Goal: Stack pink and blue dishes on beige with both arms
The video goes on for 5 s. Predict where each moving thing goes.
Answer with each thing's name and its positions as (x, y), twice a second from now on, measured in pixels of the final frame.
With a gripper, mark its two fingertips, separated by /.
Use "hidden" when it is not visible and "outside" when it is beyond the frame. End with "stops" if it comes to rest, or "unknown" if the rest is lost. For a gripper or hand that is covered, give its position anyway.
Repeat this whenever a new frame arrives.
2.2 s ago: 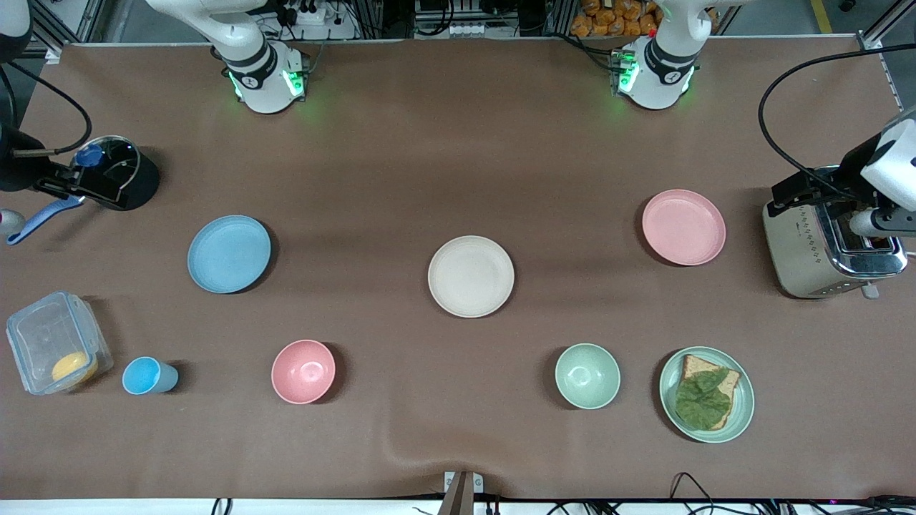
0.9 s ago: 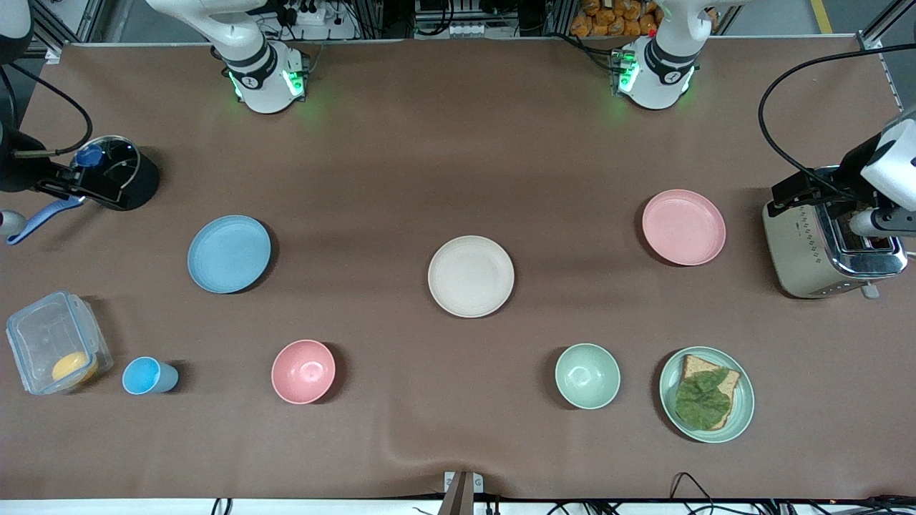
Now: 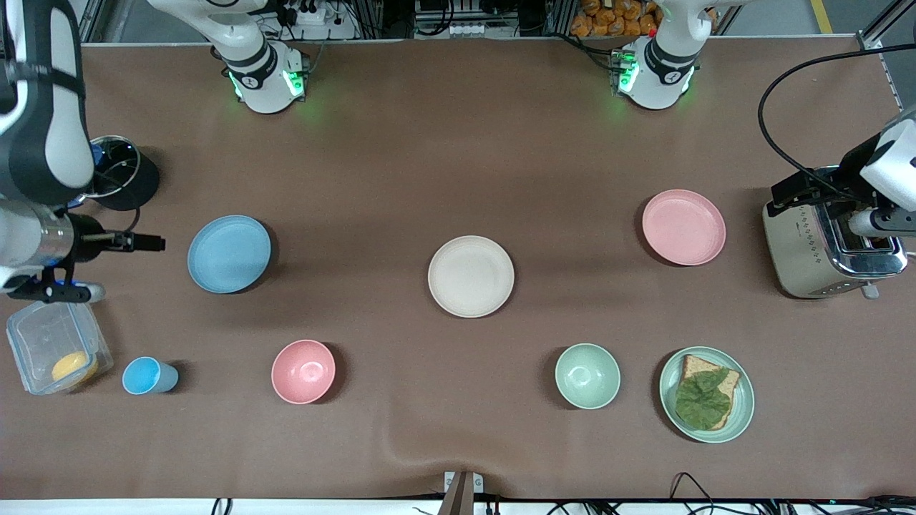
pink plate: (684, 227) (684, 227) (684, 227) (684, 227) (684, 227) (683, 230) (681, 235) (678, 239) (648, 248) (584, 262) (517, 275)
robot's left gripper: (772, 212)/(827, 214) (769, 211)/(824, 213) (740, 217)/(790, 220) (682, 238)/(727, 239) (704, 231)/(743, 233) (713, 231)/(744, 233) (709, 236)/(725, 237) (720, 240)/(723, 240) (711, 251)/(713, 251) (630, 265)/(632, 266) (544, 286)/(546, 287)
robot's right gripper: (115, 242)/(161, 244) (120, 264)/(158, 264) (162, 264)/(193, 261) (179, 263)/(202, 261) (196, 261)/(197, 261) (192, 262)/(193, 262) (186, 266)/(187, 266) stops

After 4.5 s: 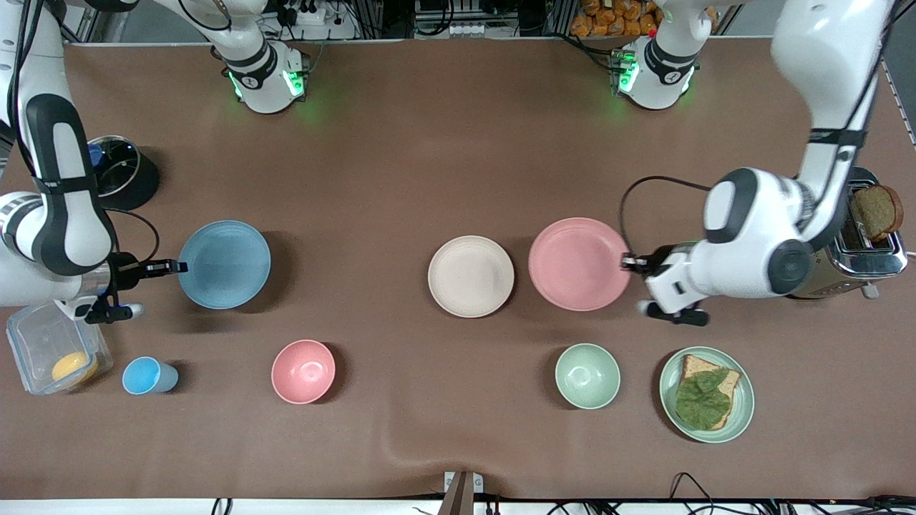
blue plate: (225, 265) (229, 264) (262, 261) (328, 256) (393, 250) (433, 257) (461, 270) (469, 275) stops
pink plate: (580, 263) (512, 276) (475, 282) stops
robot's left gripper: (622, 266)/(624, 267) (539, 287)/(541, 287) (509, 282)/(510, 282) (502, 280)/(516, 283) (549, 300)/(591, 311) (632, 319)/(680, 326) (697, 273)/(752, 276) (775, 233)/(837, 233) (784, 233)/(843, 231) (790, 222)/(849, 221) (796, 214)/(855, 215)
robot's right gripper: (183, 267)/(184, 267) (184, 267)/(186, 267) (199, 264)/(200, 264) (257, 261)/(259, 261) (346, 248)/(347, 248) (418, 248)/(419, 248) (427, 259)/(430, 259) (418, 269)/(446, 270) (355, 279)/(394, 281) (247, 279)/(291, 280) (136, 268)/(186, 269)

